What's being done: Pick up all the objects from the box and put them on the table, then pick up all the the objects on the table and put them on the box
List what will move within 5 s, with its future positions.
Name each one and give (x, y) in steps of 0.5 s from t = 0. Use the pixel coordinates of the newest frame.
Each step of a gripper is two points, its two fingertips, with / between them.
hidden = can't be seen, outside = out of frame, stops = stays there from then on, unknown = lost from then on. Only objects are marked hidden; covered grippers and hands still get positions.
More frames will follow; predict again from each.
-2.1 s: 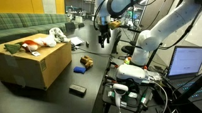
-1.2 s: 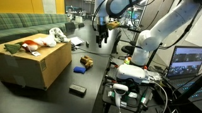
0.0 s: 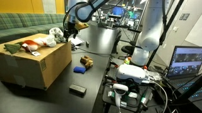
white cloth: (58, 35) (58, 35) (58, 35) (58, 36) (58, 36) (60, 35) (68, 35) (82, 38) (91, 44) (94, 52) (95, 57)
gripper: (74, 38)/(67, 41) (68, 34)/(62, 37) (66, 33)/(60, 36) (65, 36)/(59, 39) (61, 38)/(59, 39) (64, 37)/(63, 37) (74, 33)/(73, 34) (87, 33)/(86, 34) (94, 39)/(93, 39) (98, 50)/(97, 50) (99, 53)/(96, 54)

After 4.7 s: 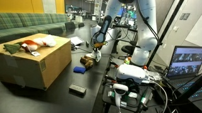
brown plush toy: (87, 62) (87, 62) (87, 62) (87, 62) (87, 62) (86, 61) (86, 61) (85, 61) (84, 60) (85, 54) (78, 45)
gripper: (99, 52)/(98, 53) (98, 52)/(94, 54) (96, 54)/(91, 57) (96, 60)/(91, 63) (94, 62)/(89, 64) (91, 62)/(86, 65) (88, 62)/(84, 65) (86, 63)/(84, 64) (85, 62)/(85, 62) (86, 57)/(86, 57) (82, 47)/(81, 48)

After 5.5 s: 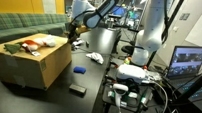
brown plush toy: (71, 36) (64, 35) (61, 36) (59, 37) stops
gripper: (73, 40)/(73, 40) (65, 37)/(65, 37) (60, 38)/(60, 38) (60, 39)/(57, 40) (60, 34)/(52, 35) (59, 31)/(49, 33) (52, 36)/(44, 40) (46, 40)/(42, 47) (45, 39)/(42, 47) (43, 37)/(40, 45) (43, 40)/(41, 47)

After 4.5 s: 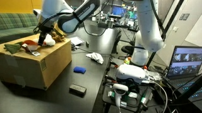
white and red crumpled bag: (45, 40) (45, 40) (44, 40) (44, 40) (47, 37) (56, 33) (69, 36) (79, 47) (87, 57) (90, 62) (89, 64)
gripper: (43, 37)/(40, 45) (43, 40)/(41, 47) (42, 41)/(41, 46) (43, 42)/(42, 43) (45, 39)/(45, 39) (55, 34)/(55, 34) (68, 38)/(68, 38) (80, 51)/(80, 52) (86, 60)/(85, 60) (88, 64)/(88, 65) (89, 65)/(86, 66)

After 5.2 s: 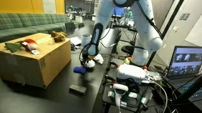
white and red crumpled bag: (88, 64) (87, 65) (85, 66) stops
blue sponge: (80, 70) (78, 71) (77, 72) (77, 72) (77, 72) (77, 72) (77, 72) (77, 72) (77, 66) (76, 55) (69, 50)
gripper: (87, 64)/(84, 67) (84, 64)/(79, 69) (80, 64)/(76, 69) (76, 65)/(73, 71) (75, 68)/(72, 74) (76, 68)/(74, 74) (76, 70)/(75, 75) (75, 71)/(75, 74) (75, 69)/(75, 69) (74, 57)/(74, 57) (70, 44)/(70, 44)

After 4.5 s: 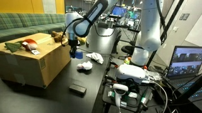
blue sponge: (76, 55) (69, 50) (62, 45) (54, 42) (47, 42) (43, 40) (43, 39) (44, 40) stops
gripper: (74, 58)/(74, 58) (71, 44)/(70, 45) (63, 40)/(62, 41) (51, 42)/(49, 43) (43, 41)/(42, 41) (42, 38)/(40, 39) (45, 35)/(37, 37) (45, 28)/(34, 30) (41, 32)/(28, 34) (37, 40)/(23, 44) (37, 43)/(24, 48)

